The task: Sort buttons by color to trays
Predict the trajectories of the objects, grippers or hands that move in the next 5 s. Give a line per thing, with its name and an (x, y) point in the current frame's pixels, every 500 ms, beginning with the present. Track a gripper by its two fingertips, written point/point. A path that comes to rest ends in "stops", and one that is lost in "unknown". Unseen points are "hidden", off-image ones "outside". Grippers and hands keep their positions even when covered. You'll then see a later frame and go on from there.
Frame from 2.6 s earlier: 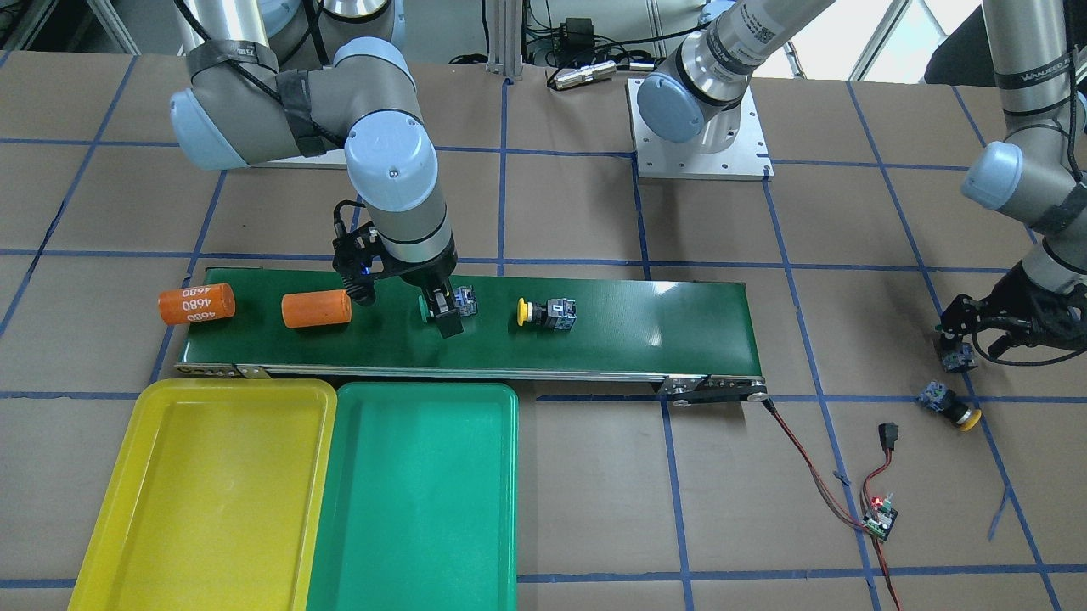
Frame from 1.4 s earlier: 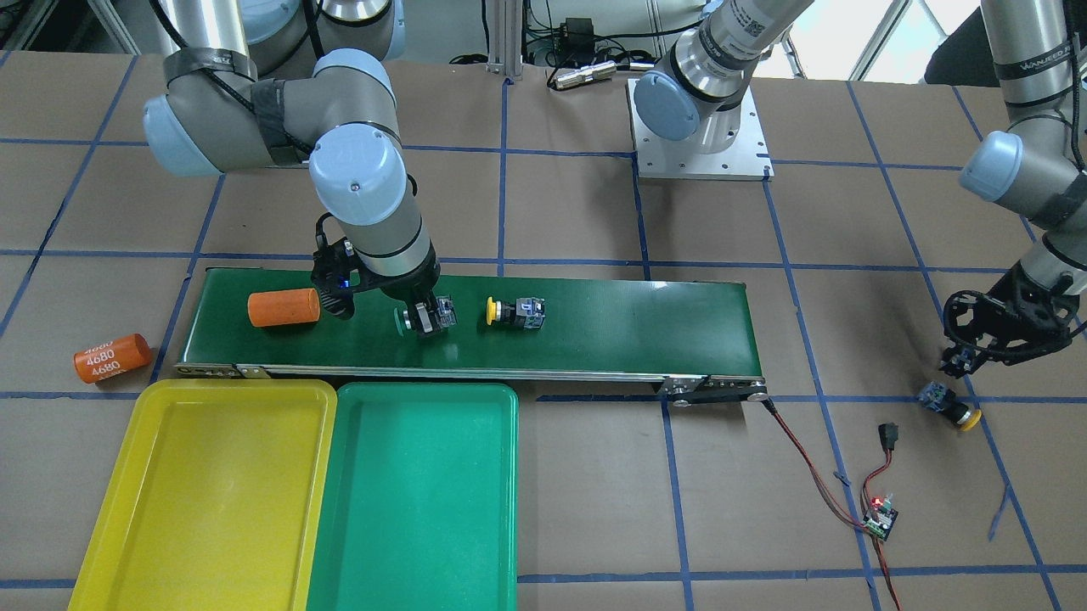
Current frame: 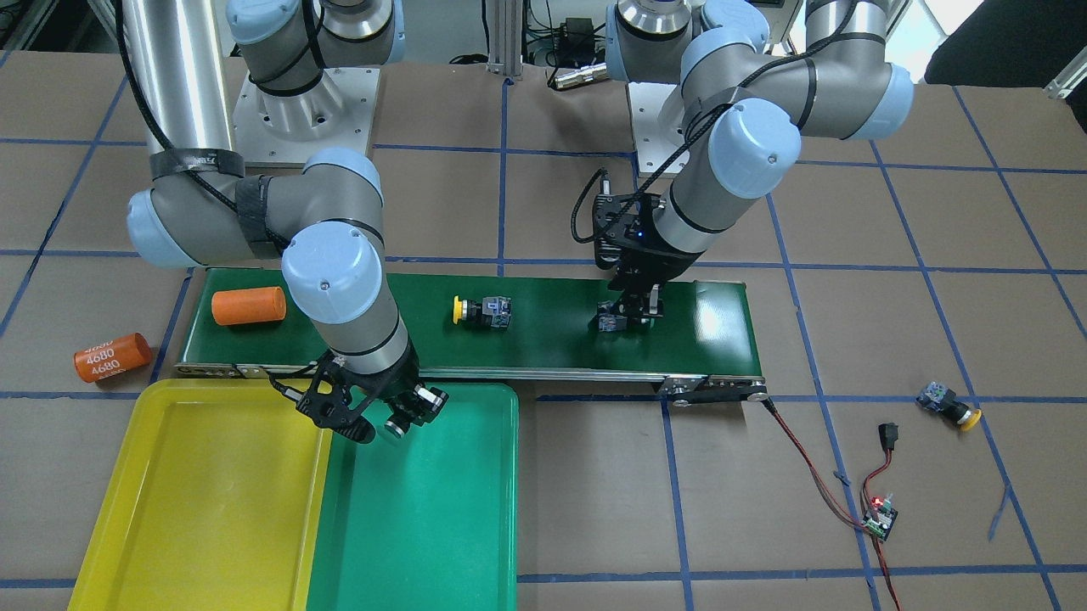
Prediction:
orange cylinder with white lettering: (112, 358) (112, 358) (112, 358) (112, 358) (112, 358) (109, 354) (99, 341) (91, 329) (87, 315) (82, 302) (80, 294)
plain orange cylinder: (248, 305) (239, 305) (225, 305) (210, 304) (196, 303) (180, 312) (161, 343) (148, 359) (145, 356) stops
yellow push button: (482, 311) (473, 311) (459, 311) (445, 310) (433, 309) (421, 309) (409, 310) (396, 311) (382, 311) (367, 312) (337, 323)
green push button: (620, 316) (612, 316) (598, 316) (585, 316) (573, 316) (562, 316) (550, 316) (539, 315) (528, 315) (517, 314) (508, 314)
yellow push button: (949, 406) (949, 406) (949, 406) (949, 406) (949, 406) (949, 406) (949, 406) (928, 395) (879, 371) (830, 347) (763, 323)
robot's left gripper: (620, 312)/(618, 290) (599, 314)/(596, 261) (723, 343)/(696, 287) (864, 366)/(827, 314) (941, 407)/(921, 351) (964, 417)/(963, 365) (948, 417)/(951, 373) (934, 417)/(937, 382) (941, 400)/(941, 377) (879, 370)/(876, 343) (728, 328)/(728, 302)
robot's right gripper: (422, 415)/(402, 405) (421, 411)/(366, 384) (391, 339)/(340, 301) (380, 302)/(346, 252) (378, 299)/(349, 247) (384, 304)/(362, 250) (393, 329)/(375, 275) (395, 332)/(379, 278) (396, 326)/(379, 273) (391, 316)/(379, 282) (365, 318)/(355, 299)

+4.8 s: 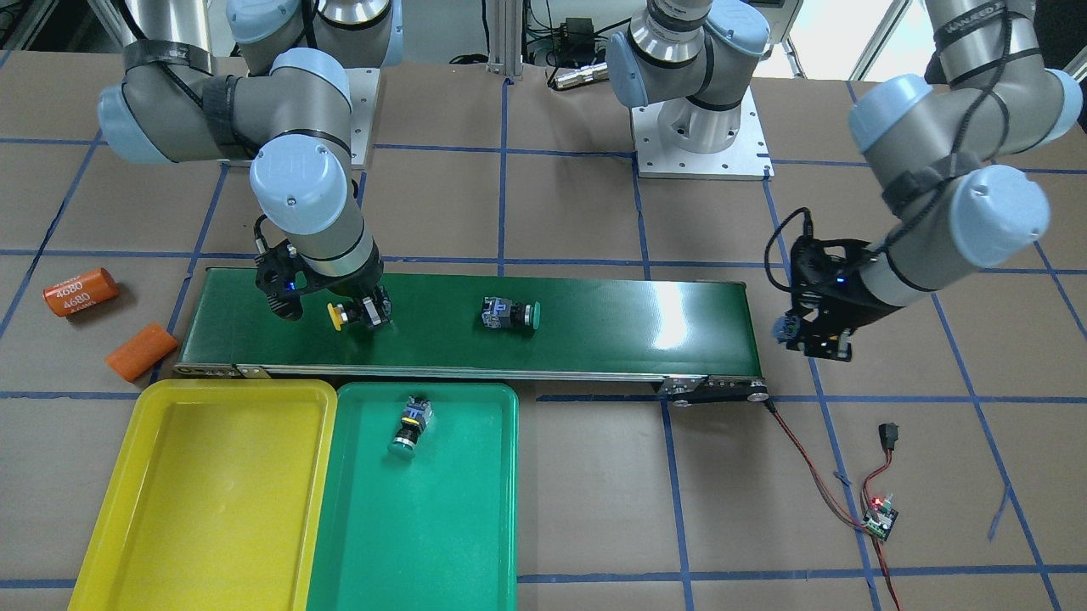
yellow push button: (358, 312) (306, 337) (246, 370) (177, 444) (175, 467) (162, 472) (153, 475) stops
green push button: (511, 314) (502, 314) (493, 314) (479, 312) (470, 312) (458, 312) (446, 312) (435, 311) (424, 311) (413, 311) (402, 311)
yellow push button: (802, 333) (709, 309) (618, 287) (584, 289) (574, 290) (562, 290) (551, 290) (540, 289) (530, 289) (520, 289) (509, 289)
robot's left gripper: (793, 346)/(792, 319) (654, 304)/(652, 278) (589, 295)/(584, 262) (609, 306)/(592, 249) (637, 237)/(596, 180) (680, 184)/(611, 144) (729, 170)/(647, 146) (760, 159)/(676, 140) (764, 156)/(680, 141) (760, 179)/(680, 173) (771, 189)/(688, 184)
robot's right gripper: (379, 313)/(371, 294) (332, 334)/(318, 316) (242, 390)/(221, 378) (191, 433)/(169, 424) (187, 442)/(140, 424) (194, 371)/(132, 338) (215, 281)/(179, 232) (279, 271)/(260, 215) (304, 276)/(287, 221) (332, 302)/(319, 248) (357, 309)/(344, 256)

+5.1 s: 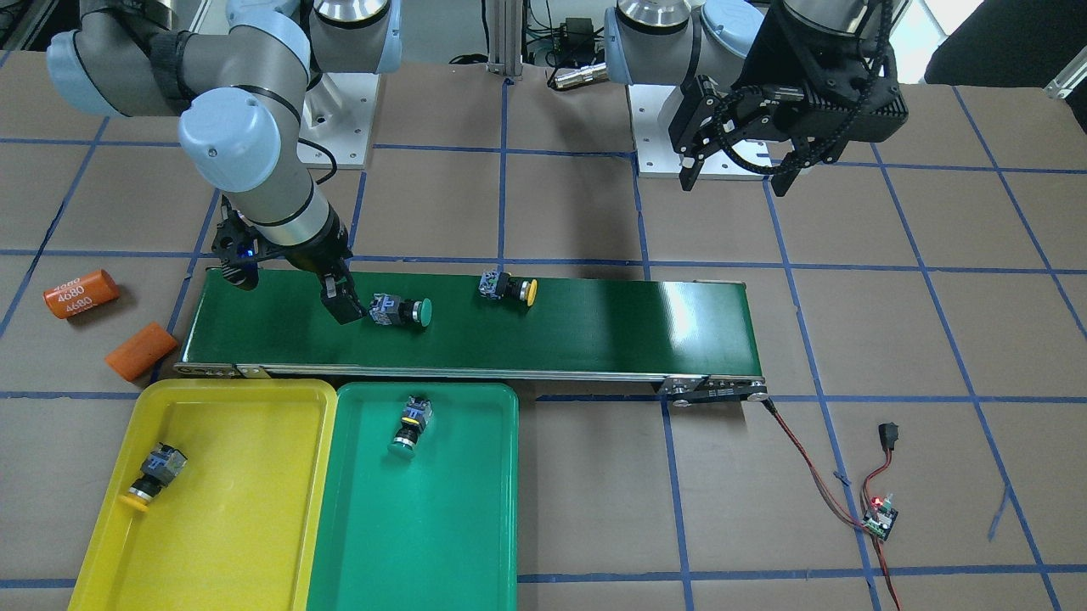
green push button: (401, 311) (390, 311) (379, 311) (365, 313) (350, 315) (340, 363) (346, 410) (365, 431) (369, 440) (365, 440) (360, 440)
yellow push button: (508, 289) (497, 288) (487, 287) (476, 287) (466, 287) (454, 286) (442, 285) (431, 285) (419, 285) (406, 284) (394, 284)
robot's left gripper: (771, 190)/(687, 184) (769, 188)/(680, 180) (771, 185)/(681, 178) (775, 188)/(686, 182) (774, 182)/(685, 176) (778, 177)/(688, 171) (782, 172)/(692, 166) stops
robot's right gripper: (358, 311)/(345, 257) (361, 325)/(348, 271) (361, 331)/(349, 277) (362, 329)/(351, 286) (349, 325)/(343, 306) (335, 384)/(325, 366) (367, 414)/(348, 402) (383, 426)/(360, 417) (388, 417)/(328, 394) (359, 324)/(305, 288) (366, 264)/(304, 242)

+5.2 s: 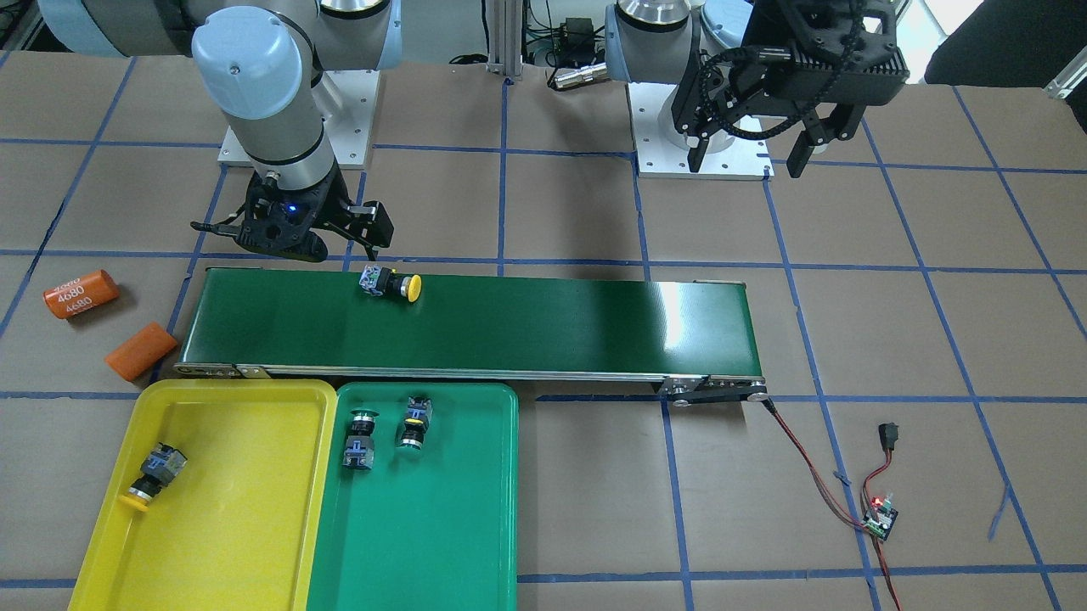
yellow push button: (389, 283) (380, 283) (368, 283) (357, 283) (347, 282) (334, 286) (316, 300) (275, 351) (246, 408) (233, 459) (221, 502)
robot's right gripper: (371, 253)/(305, 243) (364, 243)/(297, 257) (364, 258)/(305, 288) (352, 260)/(297, 294) (347, 265)/(294, 299) (341, 269)/(297, 297) (323, 282)/(296, 299) (281, 324)/(246, 337) (259, 425)/(222, 427) (240, 470)/(205, 466) (234, 491)/(182, 481)

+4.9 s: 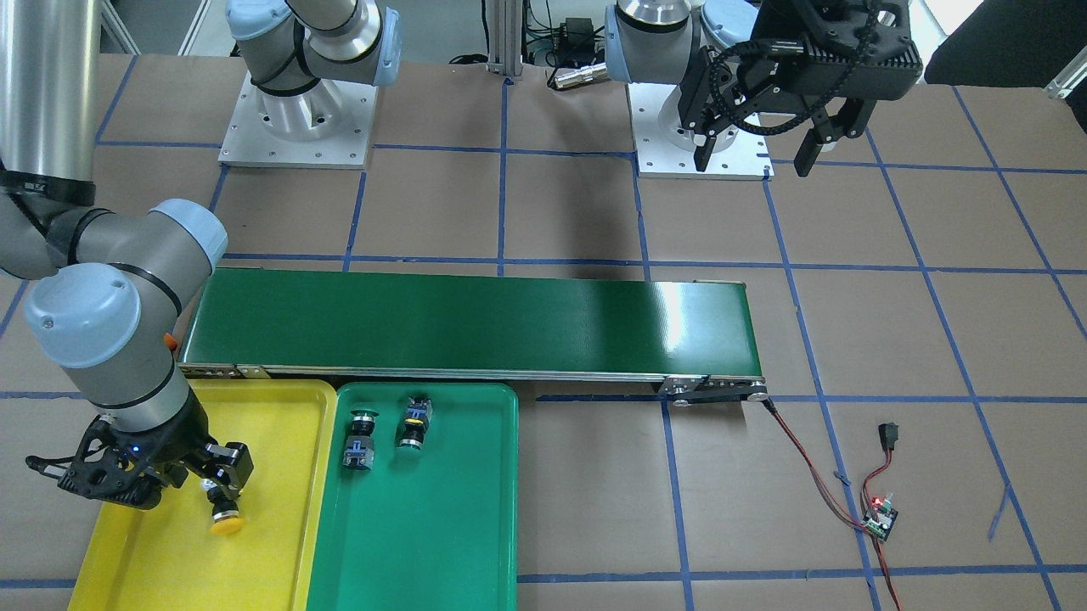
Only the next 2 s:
robot's right gripper: (235, 490)/(187, 481) (232, 437)/(159, 423) (251, 252)/(172, 239) (289, 178)/(210, 169) (291, 172)/(210, 165)

